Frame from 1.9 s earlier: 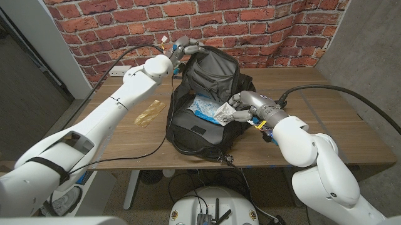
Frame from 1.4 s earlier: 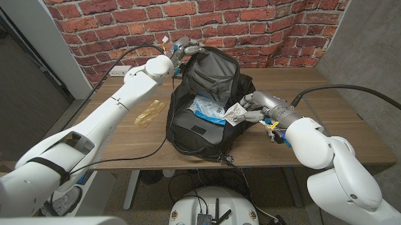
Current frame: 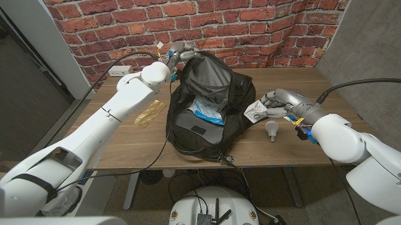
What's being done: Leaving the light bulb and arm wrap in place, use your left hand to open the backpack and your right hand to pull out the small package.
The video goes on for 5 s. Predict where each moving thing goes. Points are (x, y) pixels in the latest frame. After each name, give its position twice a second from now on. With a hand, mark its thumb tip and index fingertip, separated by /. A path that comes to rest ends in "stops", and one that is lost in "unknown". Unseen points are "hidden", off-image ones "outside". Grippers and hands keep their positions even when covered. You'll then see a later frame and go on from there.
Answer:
small white package: (256, 111) (257, 109) (258, 106) (259, 104) (259, 101) (262, 98) (265, 95) (268, 92) (271, 90) stops
left robot hand: (203, 57)/(199, 51) (199, 59)/(196, 53) (194, 61)/(192, 54) (190, 62)/(189, 56) (187, 64)/(185, 59) (184, 70)/(184, 64) (184, 76)/(185, 71) (185, 83)/(188, 79) (185, 88)/(189, 84) (181, 91)/(186, 86) (178, 92)/(184, 87)
right robot hand: (256, 115)/(261, 103) (256, 112)/(262, 101) (257, 110)/(263, 98) (258, 107)/(264, 95) (259, 104)/(264, 93) (261, 101)/(266, 90) (264, 98)/(269, 87) (268, 95)/(272, 85) (270, 94)/(274, 83) (271, 93)/(276, 82) (272, 92)/(277, 81)

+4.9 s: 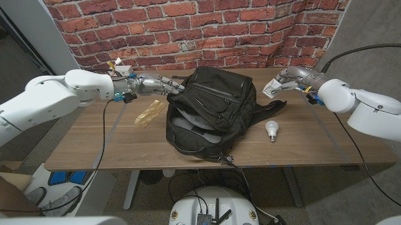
small white package: (273, 88) (275, 89) (278, 90) (282, 93) (288, 96) (293, 100) (296, 104) (297, 108) (297, 111) stops
left robot hand: (179, 92)/(184, 88) (177, 91)/(184, 84) (175, 90)/(184, 81) (173, 86)/(180, 76) (172, 80)/(177, 70) (171, 76)/(174, 65) (168, 74)/(170, 63) (165, 73)/(167, 61) (160, 74)/(161, 63) (156, 75)/(156, 64) (153, 75)/(153, 64)
right robot hand: (272, 92)/(277, 81) (274, 93)/(279, 82) (277, 94)/(281, 83) (282, 97)/(286, 85) (288, 99)/(291, 88) (294, 103)/(297, 92) (297, 107)/(298, 96) (298, 111)/(298, 99) (298, 113)/(297, 101) stops

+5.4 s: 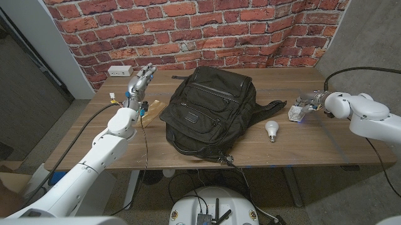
right robot hand: (298, 116)/(296, 103) (296, 115)/(295, 101) (294, 115)/(294, 99) (292, 115)/(293, 96) (288, 110)/(291, 92) (282, 103)/(288, 88) (278, 95)/(286, 84) (274, 88)/(282, 79) (271, 84)/(278, 77) (269, 80)/(275, 76) (268, 76)/(273, 74)

